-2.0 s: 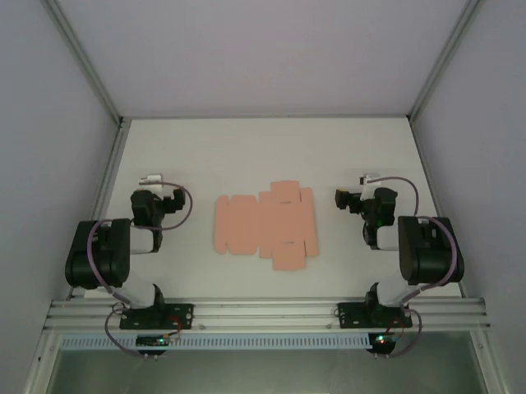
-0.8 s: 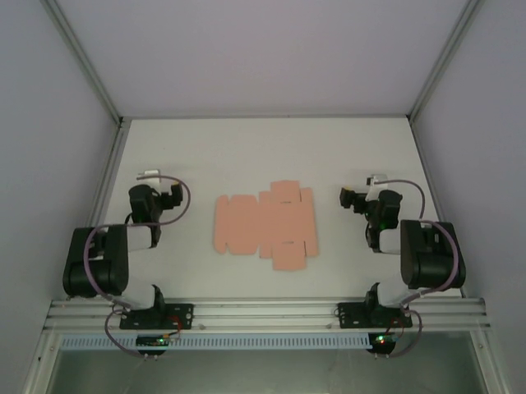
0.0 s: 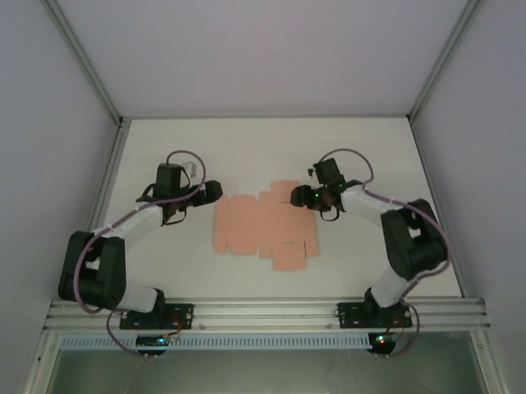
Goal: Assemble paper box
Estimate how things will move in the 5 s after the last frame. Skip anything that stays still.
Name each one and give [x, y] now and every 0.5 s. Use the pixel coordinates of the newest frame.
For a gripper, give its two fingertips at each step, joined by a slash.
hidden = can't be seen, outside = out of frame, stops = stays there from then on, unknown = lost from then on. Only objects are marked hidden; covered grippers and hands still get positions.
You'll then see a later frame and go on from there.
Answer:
salmon cardboard box: [267, 224] [264, 221] [260, 207] [250, 163] [247, 154] [249, 158] [267, 179] [268, 221] [257, 226] [258, 222] [257, 220]
robot's left gripper: [197, 192]/[219, 186] [220, 210]/[233, 204] [230, 201]/[230, 200] [212, 163]/[213, 163] [211, 160]/[211, 160] [209, 164]/[209, 164] [176, 195]/[197, 181] [188, 194]/[209, 182] [218, 170]/[236, 164] [238, 181]/[249, 177] [250, 180]/[254, 177]
robot's right gripper: [292, 198]/[306, 200] [291, 200]/[303, 204] [287, 196]/[304, 200] [303, 165]/[317, 167] [295, 168]/[301, 168] [299, 158]/[299, 158] [301, 175]/[301, 175] [291, 193]/[291, 193] [271, 186]/[271, 186] stops

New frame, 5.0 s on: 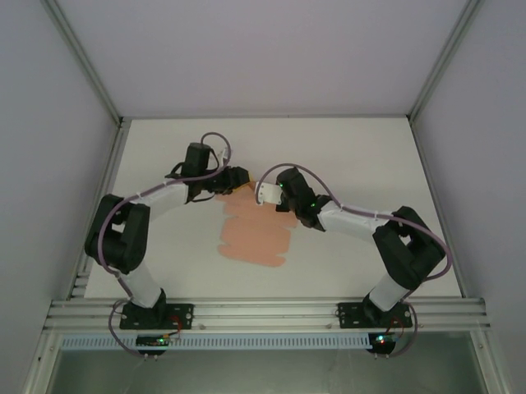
salmon cardboard box: [257, 220] [258, 223] [260, 210] [257, 212] [258, 212] [257, 211] [255, 210] [259, 213] [262, 213] [265, 213] [266, 211]
robot's left gripper: [249, 180]/[254, 177] [247, 185]/[254, 180] [191, 197]/[214, 189] [194, 207]/[217, 201] [215, 199]/[235, 198] [235, 197]/[243, 196] [239, 195]/[239, 194] [210, 192]/[232, 189] [172, 172]/[195, 162] [204, 178]/[218, 174] [225, 187]/[233, 186]
robot's right gripper: [274, 184]/[274, 184] [274, 186]/[274, 186] [283, 176]/[283, 176] [281, 178]/[281, 178] [280, 178]/[281, 178] [279, 178]/[279, 178] [277, 180]/[277, 180] [277, 178]/[277, 178] [264, 177]/[264, 177] stops

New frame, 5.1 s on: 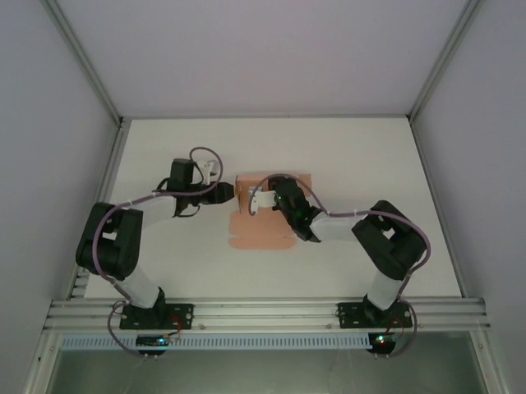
robot's left gripper: [230, 189]/[238, 189] [234, 196]/[243, 199] [242, 194]/[251, 200] [249, 193]/[258, 199] [255, 188]/[260, 191] [256, 184]/[260, 185] [257, 182]/[258, 182] [255, 181]/[256, 181] [241, 185]/[254, 188] [241, 188]/[251, 190] [243, 192]/[247, 193]
robot's right gripper: [270, 176]/[270, 176] [276, 180]/[276, 180] [277, 188]/[277, 188] [279, 189]/[279, 189] [283, 186]/[283, 186] [284, 184]/[284, 184] [282, 185]/[282, 185] [281, 184]/[281, 184] [279, 187]/[279, 187] [277, 190]/[277, 190] [276, 191]/[276, 191]

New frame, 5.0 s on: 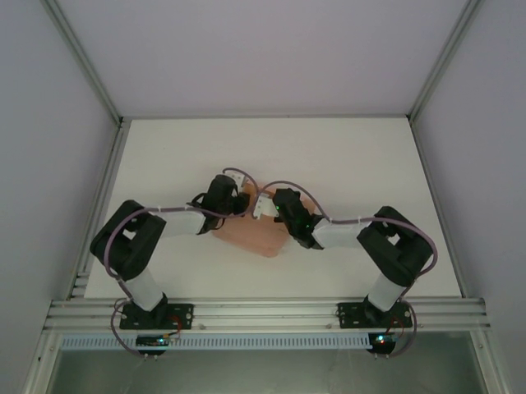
salmon cardboard box: [261, 218] [262, 212] [255, 207] [250, 202] [251, 197] [246, 205] stops
robot's left gripper: [243, 192]/[247, 193] [245, 186]/[246, 187] [234, 183]/[235, 183] [236, 181]/[237, 181] [238, 176]/[239, 176] [224, 183]/[225, 183] stops
robot's right gripper: [276, 191]/[276, 191] [277, 195]/[282, 181] [296, 184]/[320, 170] [289, 183]/[291, 182] [286, 184]/[287, 184] [289, 183]/[311, 175] [294, 170]/[320, 164] [283, 173]/[304, 171] [294, 160]/[316, 156] [275, 173]/[296, 165] [263, 172]/[288, 162]

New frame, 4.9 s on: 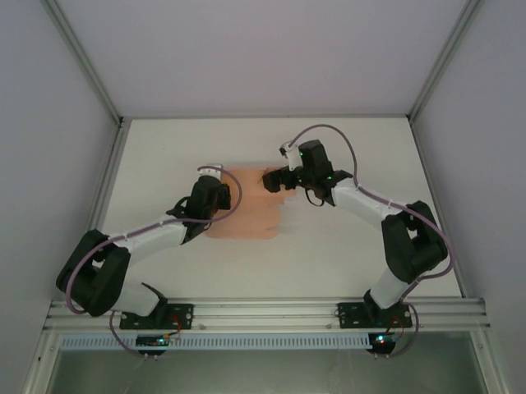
salmon cardboard box: [246, 201] [244, 202] [247, 202] [246, 203] [246, 203] [247, 202] [245, 203] [243, 204] [252, 209] [258, 207] [264, 205]
robot's left gripper: [223, 182]/[224, 182] [222, 181]/[223, 181] [226, 179]/[226, 179] [228, 180]/[229, 180] [228, 180]/[229, 180] [228, 179]/[229, 179] [228, 178]/[229, 178] [230, 181]/[230, 181] [235, 193]/[236, 193] [240, 190]/[241, 190] [243, 190]/[244, 190]
robot's right gripper: [263, 177]/[285, 166] [275, 177]/[302, 167] [287, 207]/[312, 198] [268, 186]/[291, 177] [272, 190]/[297, 179] [318, 183]/[338, 182] [286, 190]/[296, 185] [266, 193]/[275, 187] [265, 197]/[276, 193] [278, 187]/[279, 187] [282, 187]/[285, 187]

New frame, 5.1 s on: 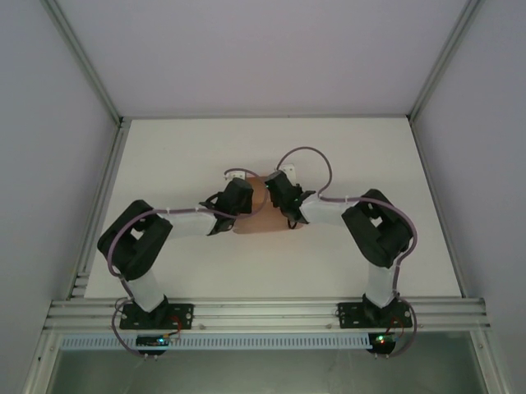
salmon cardboard box: [265, 205] [265, 204] [262, 204] [260, 204] [254, 208] [246, 236] [256, 229] [263, 224] [261, 227] stops
robot's left gripper: [243, 190]/[244, 190] [243, 191]/[244, 191] [238, 191]/[239, 191] [239, 188]/[240, 188] [243, 176]/[244, 176] [252, 208]/[252, 209] [259, 215]/[260, 215] [261, 196]/[264, 210] [263, 182]/[269, 211] [203, 157]/[233, 169] [168, 201]/[196, 195]
robot's right gripper: [281, 187]/[286, 187] [282, 186]/[284, 186] [282, 186]/[283, 186] [277, 187]/[291, 185] [277, 178]/[304, 173] [323, 192]/[351, 194] [327, 195]/[353, 200] [328, 197]/[354, 203] [324, 196]/[349, 200] [278, 181]/[294, 166] [259, 205]/[259, 191]

